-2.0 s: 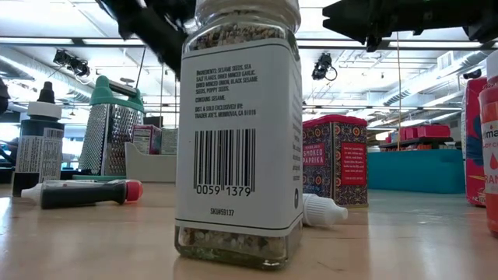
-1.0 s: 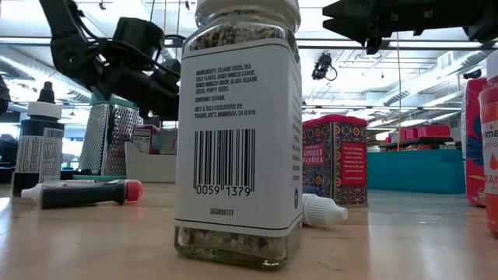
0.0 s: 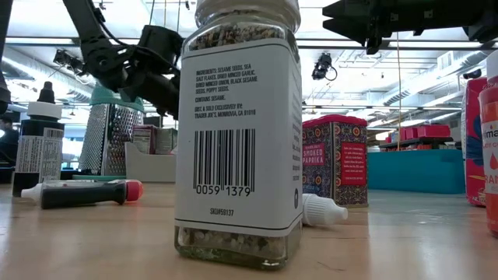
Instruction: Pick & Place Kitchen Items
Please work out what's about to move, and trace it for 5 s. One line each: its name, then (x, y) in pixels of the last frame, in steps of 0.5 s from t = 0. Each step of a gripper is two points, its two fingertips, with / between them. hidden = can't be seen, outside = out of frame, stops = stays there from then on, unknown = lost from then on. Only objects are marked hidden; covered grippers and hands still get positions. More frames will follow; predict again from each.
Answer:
robot's left gripper: (206, 120)/(219, 122) (207, 131)/(219, 131) (215, 137)/(222, 136) (207, 137)/(219, 137) (197, 141)/(208, 143) (191, 144)/(203, 145) (191, 149)/(203, 149) (188, 144)/(201, 147) (189, 149)/(202, 149) stops

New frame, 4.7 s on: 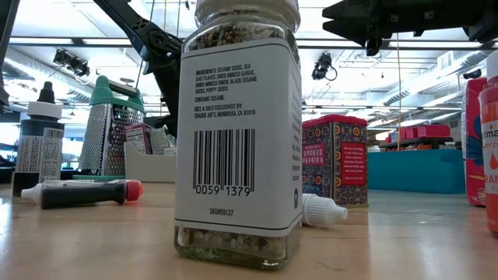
small whitish package: (180, 150) (180, 150) (179, 149) (179, 148) (184, 121) hidden (180, 128) (178, 137) (179, 143) (181, 149) (184, 149)
robot's left gripper: (191, 150)/(202, 150) (192, 153)/(205, 152) (196, 152)/(206, 152) (201, 142)/(207, 141) (200, 103)/(208, 104) (191, 103)/(199, 102) (184, 108)/(191, 107) (188, 111)/(195, 110) (189, 128)/(198, 129) (188, 132)/(198, 135) (184, 123)/(200, 128)

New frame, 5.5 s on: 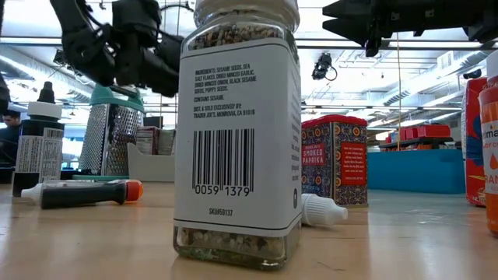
red food bag: (492, 142) (492, 142) (492, 142) (492, 142) (492, 142) (492, 142) (493, 142) (483, 142) (412, 77) hidden hidden
robot's left gripper: (185, 87)/(202, 90) (204, 87)/(218, 85) (223, 64)/(231, 59) (190, 33)/(184, 19) (186, 8)/outside (187, 11)/(177, 2) (187, 12)/(177, 2) (187, 12)/(177, 2) (187, 12)/(177, 2) (187, 12)/(177, 2) (188, 10)/outside
robot's right gripper: (322, 12)/(322, 25) (322, 13)/(322, 26) outside/(324, 10) (340, 17)/(333, 35) (422, 3)/(406, 37) (458, 70)/(450, 94) (491, 85)/(481, 109) (476, 98)/(474, 101) (411, 42)/(411, 42) outside (262, 26)/(262, 26)

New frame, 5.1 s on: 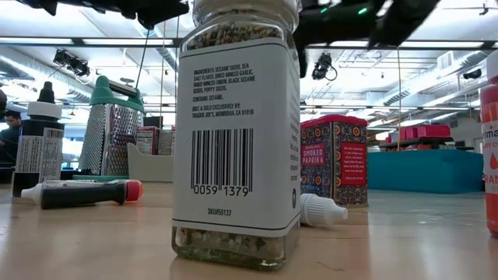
robot's left gripper: (189, 8)/outside outside outside outside outside outside outside outside stops
robot's right gripper: (248, 37)/(248, 38) (217, 84)/(217, 84) (212, 101)/(212, 102) (213, 100)/(219, 108) (203, 60)/(208, 72) (228, 27)/(231, 38) (284, 32)/(286, 40) (328, 30)/(329, 38) (317, 65)/(321, 68) (307, 86)/(317, 93) (304, 121)/(320, 126)

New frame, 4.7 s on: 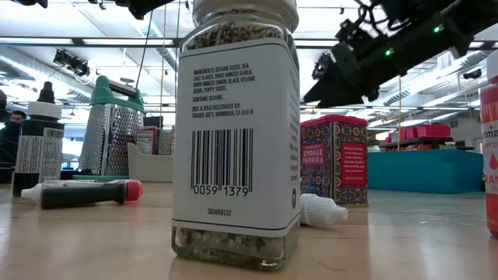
small jar of brown spice: hidden hidden hidden hidden (363, 76) (382, 120) (390, 144) (392, 155) (390, 156) stops
robot's right gripper: (303, 100)/(317, 107) (304, 129)/(320, 134) (305, 135)/(317, 140) (299, 88)/(313, 97) (348, 65)/(364, 70) (372, 110)/(391, 111) (373, 136)/(394, 139) (374, 139)/(395, 142) (366, 142)/(390, 148) (353, 118)/(376, 126) (339, 63)/(355, 75)

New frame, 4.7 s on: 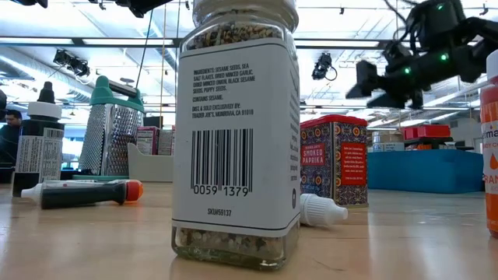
robot's left gripper: outside outside outside outside outside outside outside outside (179, 14)/(181, 4) (179, 14)/(181, 5) (164, 44)/(151, 28)
robot's right gripper: (345, 95)/(366, 103) (337, 35)/(347, 52) (334, 26)/(333, 45) outside/(338, 14) outside/(334, 16) outside/(290, 18) outside/(267, 27) (264, 11)/(255, 39) (243, 28)/(237, 61) (251, 73)/(250, 97) (245, 107)/(245, 110)

